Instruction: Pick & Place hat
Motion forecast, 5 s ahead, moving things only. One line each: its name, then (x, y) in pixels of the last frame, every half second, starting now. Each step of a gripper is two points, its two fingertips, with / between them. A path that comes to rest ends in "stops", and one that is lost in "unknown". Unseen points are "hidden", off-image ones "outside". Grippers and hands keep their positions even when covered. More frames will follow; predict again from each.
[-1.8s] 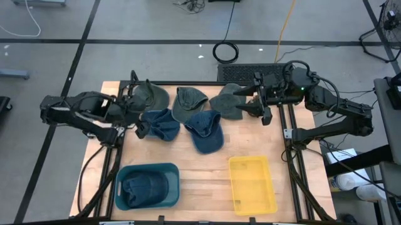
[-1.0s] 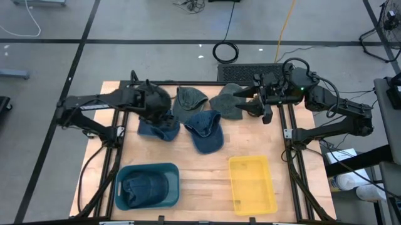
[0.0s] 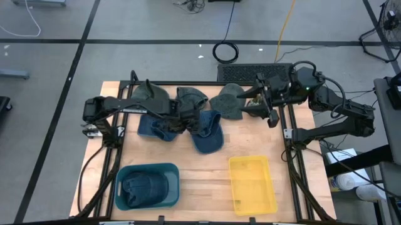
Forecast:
blue denim cap: (205, 131) (205, 131) (205, 131) (207, 131) (209, 131) (211, 133) (212, 133) (210, 121) (201, 109) (191, 103) (178, 104)
robot's left gripper: (181, 133)/(195, 133) (184, 134)/(197, 135) (188, 138)/(201, 137) (191, 134)/(203, 133) (194, 134)/(202, 134) (198, 135)/(198, 135) (198, 134)/(198, 134) (194, 120)/(195, 120) (184, 109)/(184, 109) (174, 101)/(174, 101) (164, 95)/(164, 95)
robot's right gripper: (241, 109)/(237, 98) (244, 109)/(240, 98) (244, 109)/(241, 99) (244, 110)/(241, 100) (244, 110)/(241, 100) (244, 110)/(241, 100) (244, 109)/(241, 100) (245, 110)/(240, 100) (242, 110)/(238, 103) (230, 110)/(229, 108) (219, 112)/(221, 112)

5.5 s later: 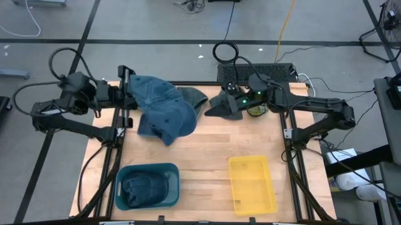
blue denim cap: (162, 109) (152, 115) (148, 117) (162, 117) (173, 117) (180, 120) (184, 118) (188, 109) (193, 98) (199, 86) (198, 90)
robot's left gripper: (152, 95)/(152, 96) (142, 96)/(142, 97) (140, 96)/(140, 97) (162, 98)/(162, 98) (167, 98)/(167, 98) (168, 99)/(168, 100) (169, 96)/(168, 99) (161, 96)/(154, 104) (159, 103)/(150, 104) (161, 95)/(152, 94) (176, 97)/(168, 97)
robot's right gripper: (205, 113)/(205, 115) (203, 116)/(199, 118) (208, 111)/(200, 114) (210, 112)/(201, 116) (213, 121)/(204, 125) (208, 122)/(207, 122) (212, 117)/(212, 117) (221, 108)/(220, 108) (221, 100)/(221, 100) (226, 96)/(226, 96) (225, 99)/(225, 99)

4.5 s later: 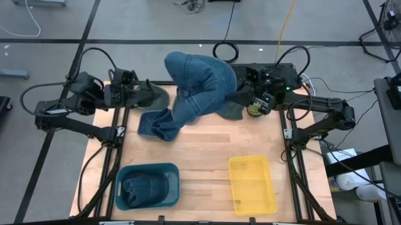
blue denim cap: (199, 86) (198, 90) (195, 96) (191, 102) (185, 107) (183, 112) (174, 114) (166, 133) (159, 155) (152, 177) (148, 187)
robot's left gripper: (161, 95)/(152, 94) (176, 97)/(168, 97) (185, 99)/(178, 99) (185, 104)/(180, 104) (170, 106)/(168, 106) (166, 110)/(165, 110) (156, 112)/(156, 112) (156, 128)/(156, 128) (157, 151)/(157, 150) (152, 172)/(152, 171) (151, 178)/(151, 178)
robot's right gripper: (226, 96)/(226, 96) (225, 99)/(225, 99) (220, 105)/(220, 105) (218, 107)/(218, 107) (213, 110)/(213, 110) (211, 109)/(209, 107) (214, 103)/(210, 99) (215, 94)/(212, 90) stops

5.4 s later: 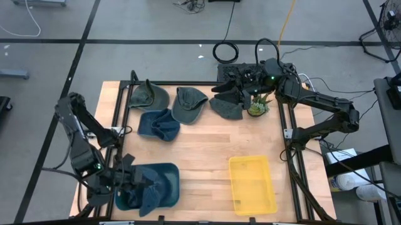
robot's left gripper: (153, 184)/(153, 184) (149, 177)/(150, 177) (140, 183)/(140, 184) (133, 181)/(134, 181) (133, 180)/(133, 180) (133, 182)/(134, 182) (129, 181)/(135, 183) (125, 179)/(136, 182) (129, 169)/(139, 171) (138, 148)/(145, 150) (143, 133)/(147, 143)

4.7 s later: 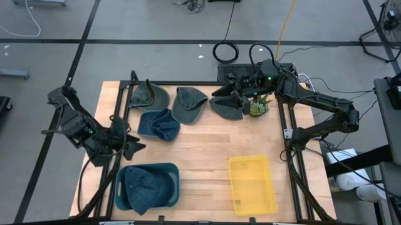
blue denim cap: (159, 125) (159, 125) (159, 125) (159, 125) (159, 125) (159, 125) (159, 125) (158, 125) (157, 125) (164, 122) (172, 119)
robot's left gripper: (140, 140)/(146, 145) (143, 133)/(147, 143) (140, 123)/(143, 135) (145, 119)/(147, 130) (149, 119)/(150, 130) (146, 126)/(148, 137) (148, 129)/(149, 139) (148, 134)/(149, 142) (145, 138)/(145, 139) (153, 135)/(153, 136) (157, 136)/(157, 136)

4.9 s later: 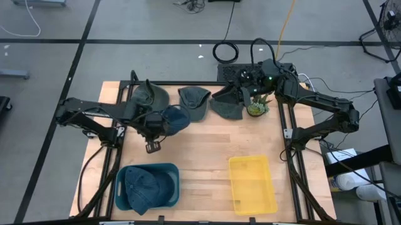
blue denim cap: (170, 121) (177, 112) (177, 95) (168, 68) (162, 46) (177, 51) (194, 62) (199, 67) (197, 73) (212, 66) (221, 78)
robot's left gripper: (156, 136)/(156, 136) (163, 130)/(163, 131) (170, 115)/(171, 115) (168, 87)/(168, 87) (161, 73)/(161, 73) (182, 81)/(182, 81) (197, 91)/(197, 92) (198, 93)/(198, 94) (199, 95)/(199, 97) (190, 93)/(190, 98) (173, 86)/(170, 94)
robot's right gripper: (215, 98)/(213, 96) (215, 95)/(213, 95) (216, 96)/(213, 96) (216, 97)/(212, 98) (221, 83)/(212, 87) (223, 80)/(212, 82) (234, 82)/(217, 82) (229, 88)/(219, 89) (223, 88)/(223, 88) (236, 82)/(236, 82) (246, 91)/(246, 91)

